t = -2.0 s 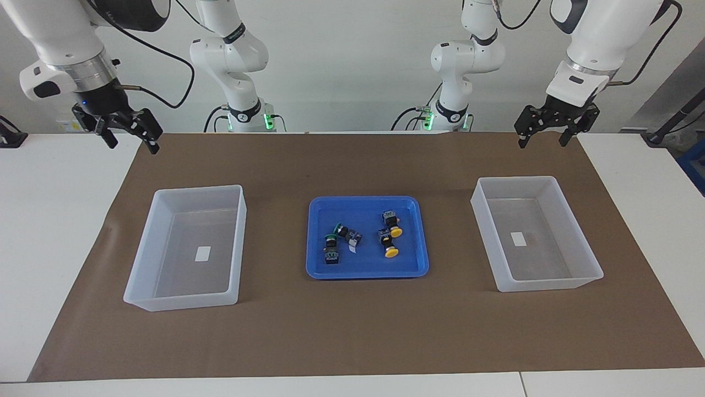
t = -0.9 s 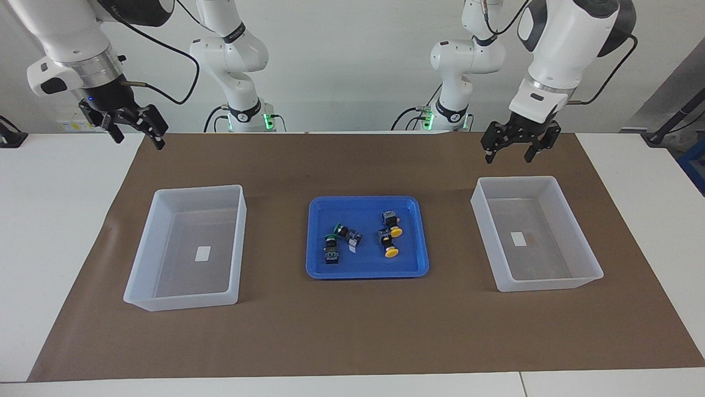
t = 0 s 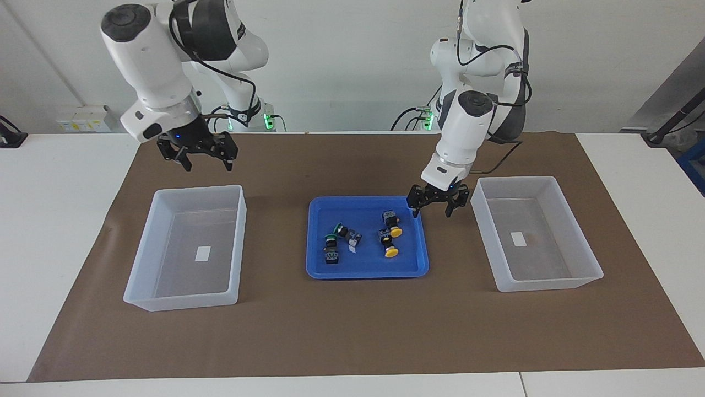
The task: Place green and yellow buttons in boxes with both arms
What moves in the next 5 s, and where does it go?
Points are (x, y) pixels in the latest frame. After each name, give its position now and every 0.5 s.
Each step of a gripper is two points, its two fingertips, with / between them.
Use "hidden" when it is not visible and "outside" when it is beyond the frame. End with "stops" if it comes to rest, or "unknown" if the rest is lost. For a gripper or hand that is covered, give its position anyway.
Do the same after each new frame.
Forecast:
green button with black body: (332, 249) (332, 249) (332, 249) (332, 249) (332, 249) (331, 249) (311, 246) (239, 248) (203, 250) (204, 256) (205, 257)
yellow button: (392, 224) (392, 224) (392, 224) (393, 225) (394, 226) (401, 225) (440, 224) (512, 229) (540, 232) stops
robot's left gripper: (417, 217)/(447, 216) (387, 216)/(416, 216) (373, 214)/(400, 215) (381, 220)/(400, 220) (385, 223)/(398, 222) (386, 223)/(398, 223) (430, 217)/(443, 215) (513, 226)/(527, 224) (527, 226)/(540, 225) (531, 231)/(544, 230) (529, 231)/(557, 230)
robot's right gripper: (190, 168)/(228, 168) (241, 224)/(276, 221) (277, 237)/(310, 233) (302, 244)/(329, 240) (320, 249)/(342, 246) (325, 250)/(338, 248) (307, 240)/(320, 239) (229, 241)/(244, 240) (192, 246)/(206, 244) (185, 246)/(213, 243) (236, 239)/(272, 230)

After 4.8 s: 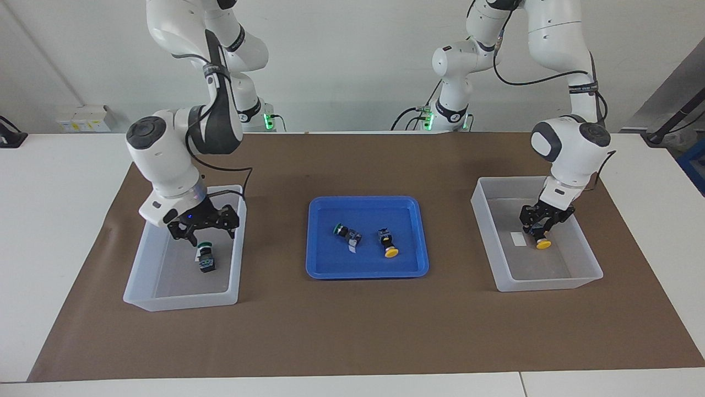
green button with blue-grey base: (348, 235) (348, 235) (348, 235) (348, 236) (302, 234) (241, 236) (183, 249) (182, 257) (184, 251) stops
yellow button: (388, 243) (388, 243) (388, 243) (388, 243) (388, 243) (388, 243) (388, 243) (388, 244) (397, 246) (453, 248) (519, 243)
robot's left gripper: (529, 232)/(547, 231) (549, 223)/(581, 222) (484, 227)/(515, 223) (437, 229)/(466, 224) (404, 230)/(432, 225) (378, 241)/(404, 237) (374, 244)/(397, 241) (378, 246)/(389, 244) (383, 249)/(392, 247) (443, 247)/(452, 244) (514, 240)/(525, 237)
robot's right gripper: (197, 244)/(232, 237) (288, 236)/(320, 224) (332, 239)/(360, 225) (339, 243)/(353, 236) (322, 240)/(332, 237) (232, 239)/(244, 236) (168, 248)/(181, 245) (167, 257)/(191, 251) (165, 235)/(200, 234) (143, 184)/(182, 185) (135, 151)/(173, 155)

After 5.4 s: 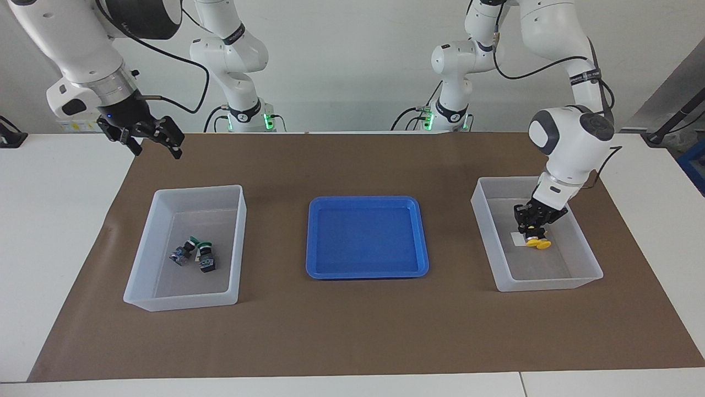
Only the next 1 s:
yellow button: (531, 234) (515, 237) (514, 237)
robot's left gripper: (524, 232)/(534, 231) (511, 233)/(534, 232) (530, 214)/(564, 213)

